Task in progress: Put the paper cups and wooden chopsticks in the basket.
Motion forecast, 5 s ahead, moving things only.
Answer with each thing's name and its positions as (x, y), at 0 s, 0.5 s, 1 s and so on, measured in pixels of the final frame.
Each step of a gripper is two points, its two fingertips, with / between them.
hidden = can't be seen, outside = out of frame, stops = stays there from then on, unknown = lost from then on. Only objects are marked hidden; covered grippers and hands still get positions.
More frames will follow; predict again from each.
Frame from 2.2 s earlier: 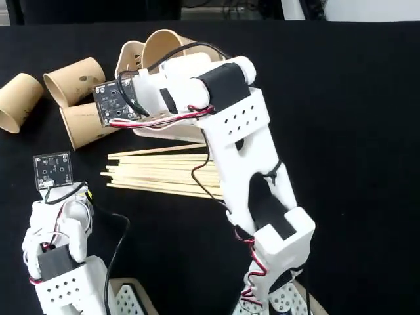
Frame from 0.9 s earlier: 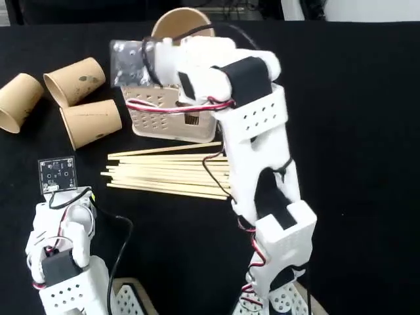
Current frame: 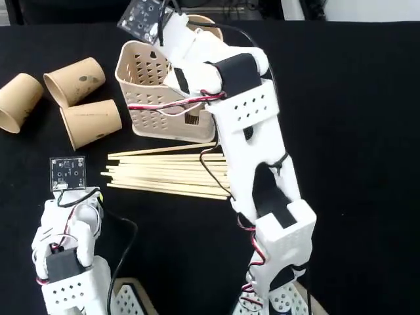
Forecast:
brown paper cup: (195, 47) (195, 66) hidden hidden hidden (194, 77) stops
brown paper cup: (91, 123) (91, 123) (91, 123) (91, 123) (91, 123) (91, 123) (89, 117) (89, 114) (85, 146) (81, 179) (98, 190)
left gripper: (98, 198)/(90, 199) (98, 198)/(90, 199) (98, 198)/(90, 199) (92, 172)/(81, 175) (86, 145)/(73, 152) (80, 118)/(64, 129) (83, 105)/(71, 126) (80, 114)/(75, 120) (86, 144)/(80, 147) (92, 175)/(85, 173) (120, 176)/(112, 175)
right gripper: (180, 63)/(185, 57) (173, 81)/(186, 70) (172, 74)/(186, 62) (222, 113)/(235, 103) (272, 152)/(285, 143) (322, 190)/(335, 184) (316, 193)/(324, 190) stops

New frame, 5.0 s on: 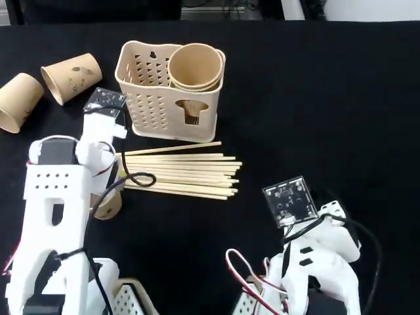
brown paper cup: (98, 190) (98, 188) (99, 187) (98, 188) (82, 168) (116, 53) (160, 39) (186, 48) (193, 60) (194, 73) (194, 73)
left gripper: (120, 176)/(112, 175) (115, 184)/(108, 182) (123, 196)/(111, 191) (118, 193)/(112, 190) (103, 179)/(96, 175) (133, 71)/(127, 66) (176, 57)/(170, 52) (200, 66)/(195, 61) (215, 59)/(197, 52) (231, 43)/(193, 32) (69, 28)/(33, 26)

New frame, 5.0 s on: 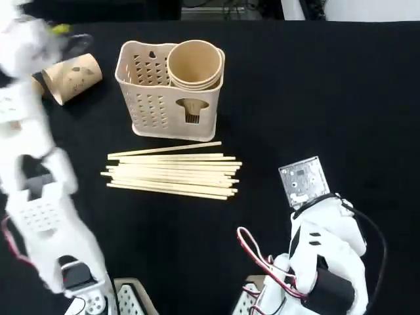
brown paper cup: (16, 103) (16, 103) (16, 103) (16, 103) (16, 103) (16, 103) (14, 103) (9, 104) (4, 105) (2, 122) hidden
left gripper: (69, 28)/(33, 26) (9, 104)/(0, 115) (14, 128)/(0, 135) (16, 127)/(0, 132) (26, 110)/(3, 125) (22, 107)/(4, 123) (20, 106)/(6, 121) (19, 108)/(8, 118) (19, 109)/(10, 115) (15, 121)/(7, 126) (5, 119)/(2, 125)

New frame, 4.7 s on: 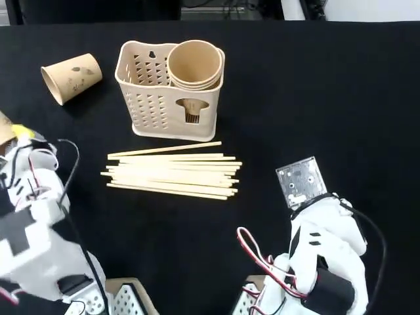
brown paper cup: (2, 130) hidden (9, 113) (45, 60) (163, 38) (172, 43) (181, 48) (182, 35) (180, 35) (175, 33) (179, 44)
left gripper: (13, 126)/(6, 132) (0, 114)/(0, 121) (31, 138)/(23, 141) (64, 81)/(57, 77) (169, 69)/(166, 61) (178, 73)/(176, 65) (188, 77)/(185, 69) (194, 62)/(190, 55) (190, 62)/(186, 55) (184, 62)/(181, 54) (185, 72)/(183, 65)

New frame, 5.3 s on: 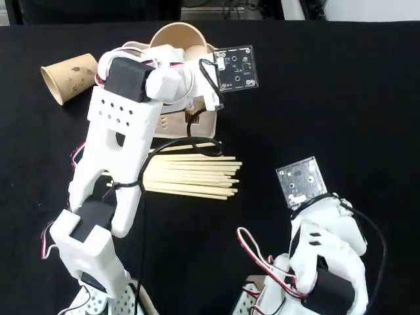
brown paper cup: (183, 53) (191, 62) (194, 67) stops
brown paper cup with leaf print: (72, 78) (72, 78) hidden hidden hidden (71, 78) (71, 77) hidden (35, 94) (72, 35) (172, 54)
left gripper: (187, 81)/(186, 73) (201, 99)/(189, 66) (195, 56)/(169, 29) (148, 49)/(129, 39) (92, 55)/(86, 64) (49, 60)/(53, 83) (55, 65)/(55, 82) (49, 77)/(44, 82) (43, 73)/(37, 78) (72, 51)/(67, 52) (167, 78)/(163, 71)

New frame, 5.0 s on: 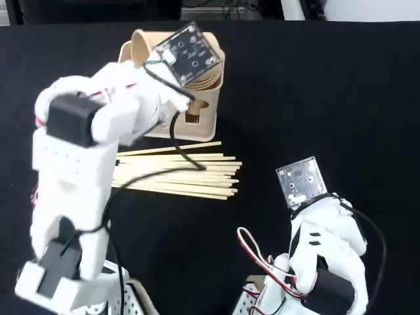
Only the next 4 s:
brown paper cup with leaf print: (172, 54) (177, 51) (181, 48) (184, 46) (179, 48) stops
right gripper: (319, 191)/(327, 188) (319, 191)/(327, 188) (319, 191)/(327, 188) (319, 187)/(327, 185) (312, 159)/(319, 157) (272, 99)/(279, 97) (227, 71)/(234, 68) (211, 77)/(218, 74) (234, 64)/(240, 61)

